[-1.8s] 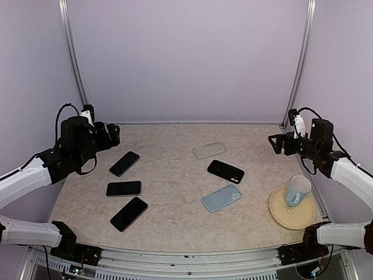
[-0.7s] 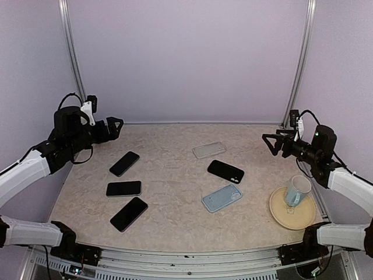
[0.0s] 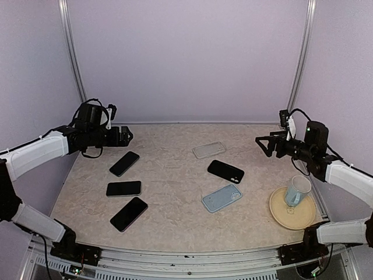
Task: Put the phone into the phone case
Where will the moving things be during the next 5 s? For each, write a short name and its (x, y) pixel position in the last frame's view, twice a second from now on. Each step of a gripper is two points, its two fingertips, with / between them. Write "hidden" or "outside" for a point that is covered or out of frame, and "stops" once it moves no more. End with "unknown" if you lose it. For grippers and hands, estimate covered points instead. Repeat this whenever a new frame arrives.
black phone: (124, 163) (124, 163) (124, 163) (124, 163) (124, 163) (124, 163) (125, 164) (129, 165) (139, 168) (149, 168) (162, 170)
robot's left gripper: (112, 137)/(132, 136) (115, 146)/(133, 148) (118, 154)/(134, 160) (118, 150)/(133, 157) (121, 155)/(135, 162) (124, 155)/(137, 161) (126, 155)/(137, 160) (132, 155)/(143, 161) (143, 159)/(153, 165) (153, 156)/(163, 164) (167, 158)/(176, 168)
robot's right gripper: (256, 139)/(270, 134) (248, 142)/(264, 136) (248, 143)/(263, 138) (245, 145)/(260, 140) (243, 147)/(259, 141) (243, 148)/(259, 142) (242, 149)/(258, 143) (242, 150)/(258, 144) (232, 153)/(248, 148) (220, 151)/(235, 147) (212, 153)/(225, 153)

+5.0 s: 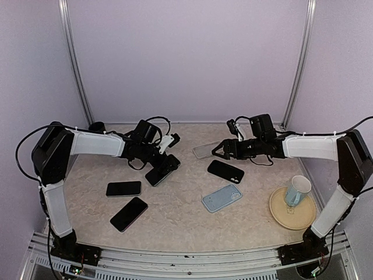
black phone: (163, 170) (178, 173) (182, 176) (185, 178) (187, 177) (187, 176) (187, 176) (189, 172) (199, 160) (206, 150) (205, 148)
robot's left gripper: (167, 158)/(176, 168) (182, 159)/(192, 171) (189, 163)/(198, 176) (192, 164)/(200, 179) (193, 162)/(202, 177) (194, 163)/(202, 178) (193, 163)/(201, 178) (186, 146)/(201, 167) (169, 134)/(189, 146) (161, 131)/(179, 133) (164, 145)/(176, 144)
robot's right gripper: (212, 153)/(225, 153) (205, 157)/(217, 160) (198, 164)/(208, 167) (191, 167)/(199, 170) (191, 169)/(195, 172) (190, 172)/(191, 173) (190, 172)/(191, 173) (191, 168)/(192, 169) (204, 153)/(205, 153) (212, 148)/(213, 148) (208, 144)/(209, 144)

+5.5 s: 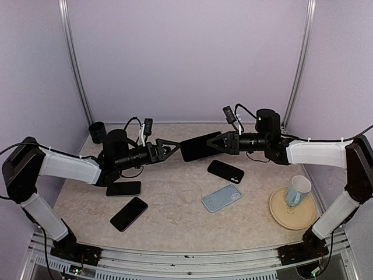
black phone: (202, 146) (198, 150) (195, 154) (193, 155) (192, 154) (188, 155) (183, 156) (177, 157) (174, 159) (173, 162) (169, 166)
robot's left gripper: (170, 149)/(179, 146) (181, 152)/(185, 149) (188, 156)/(189, 153) (188, 155)/(189, 153) (188, 156)/(188, 156) (188, 158)/(188, 157) (183, 157)/(183, 157) (175, 159)/(175, 159) (173, 160)/(174, 159) (171, 162)/(172, 162) (168, 166)/(169, 166)
robot's right gripper: (207, 143)/(208, 143) (203, 147)/(203, 146) (200, 150)/(200, 150) (198, 148)/(198, 148) (197, 149)/(197, 149) (197, 146)/(199, 146) (212, 131)/(218, 132) (216, 134)/(224, 133) (222, 138)/(228, 138) (221, 143)/(227, 142) (221, 146)/(224, 146)

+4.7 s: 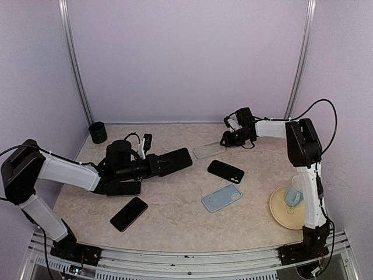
black phone: (172, 163) (167, 166) (161, 167) (159, 168) (163, 167) (167, 165) (172, 168) (174, 171) (175, 172) stops
clear phone case: (209, 150) (204, 153) (193, 160) (185, 166) (183, 170) (181, 174) stops
robot's left gripper: (171, 163)/(171, 162) (168, 166)/(169, 165) (161, 167)/(162, 166) (156, 169)/(157, 168) (156, 170)/(157, 169) (162, 170)/(163, 169) (171, 166)/(172, 166) (174, 171)/(175, 170) stops
robot's right gripper: (221, 144)/(227, 144) (219, 147)/(222, 147) (205, 154)/(207, 153) (197, 163)/(199, 163) (195, 173)/(198, 172) (193, 167)/(203, 165) (201, 165)/(210, 164) (196, 164)/(204, 164) (193, 164)/(204, 165) (191, 167)/(202, 169) (188, 169)/(199, 171)

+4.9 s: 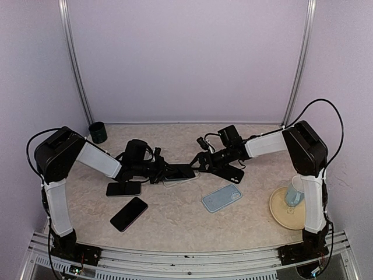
black phone: (177, 172) (178, 173) (179, 173) (180, 173) (180, 173) (179, 173) (180, 167) (182, 161) (185, 162) (186, 160) (187, 159)
clear phone case: (181, 176) (181, 177) (181, 177) (181, 177) (181, 177) (180, 178) (180, 172) (182, 166) (184, 167) (185, 165) (187, 163)
robot's left gripper: (176, 172)/(177, 171) (177, 173)/(177, 172) (178, 174)/(178, 173) (179, 174)/(179, 173) (179, 173)/(180, 172) (179, 173)/(179, 172) (177, 170)/(178, 169) (179, 160)/(179, 160) (182, 164)/(182, 164) (182, 162)/(183, 161) (183, 160)/(184, 159)
robot's right gripper: (188, 168)/(199, 170) (187, 169)/(198, 171) (186, 170)/(198, 171) (186, 170)/(197, 171) (186, 170)/(197, 171) (186, 170)/(197, 171) (186, 166)/(197, 168) (188, 161)/(197, 164) (191, 157)/(194, 162) stops

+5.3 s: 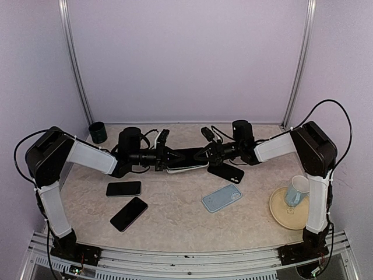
robot's left gripper: (184, 159)/(184, 159) (184, 158)/(185, 154) (178, 155)/(182, 147) (169, 153)/(175, 145) (161, 153)/(168, 145) (168, 156)/(173, 148) (175, 158)/(177, 153) (175, 157)/(178, 153) (177, 158)/(178, 156) (177, 158)/(178, 157) (175, 157)/(180, 153)

